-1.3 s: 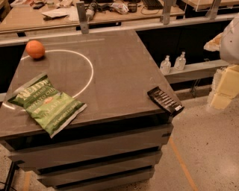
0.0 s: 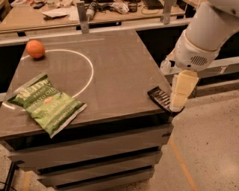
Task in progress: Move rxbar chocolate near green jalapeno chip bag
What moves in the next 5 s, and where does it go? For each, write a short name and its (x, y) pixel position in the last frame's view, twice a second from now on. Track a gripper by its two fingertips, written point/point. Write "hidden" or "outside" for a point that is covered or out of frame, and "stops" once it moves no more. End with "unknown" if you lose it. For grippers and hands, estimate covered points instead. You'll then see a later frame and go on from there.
black rxbar chocolate bar: (166, 101) (166, 101) (166, 101) (164, 99) (163, 100) (158, 99) (148, 87) (122, 81) (98, 80) (82, 83) (80, 87)
robot gripper with yellow fingers: (174, 110)/(167, 58) (171, 114)/(168, 68) (168, 116)/(168, 81) (167, 110)/(166, 93) (167, 109)/(165, 100) (162, 108)/(160, 98) (153, 95)/(151, 87) (128, 90)/(126, 81) (105, 89)/(102, 80) (88, 92)/(85, 79) (85, 97)/(82, 71)

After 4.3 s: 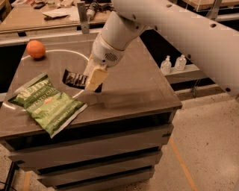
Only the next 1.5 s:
black rxbar chocolate bar: (83, 81) (81, 86) (79, 90) (78, 93)
robot gripper with yellow fingers: (89, 90)/(87, 81) (86, 95)/(83, 74) (83, 101)/(79, 67) (81, 104)/(77, 62)

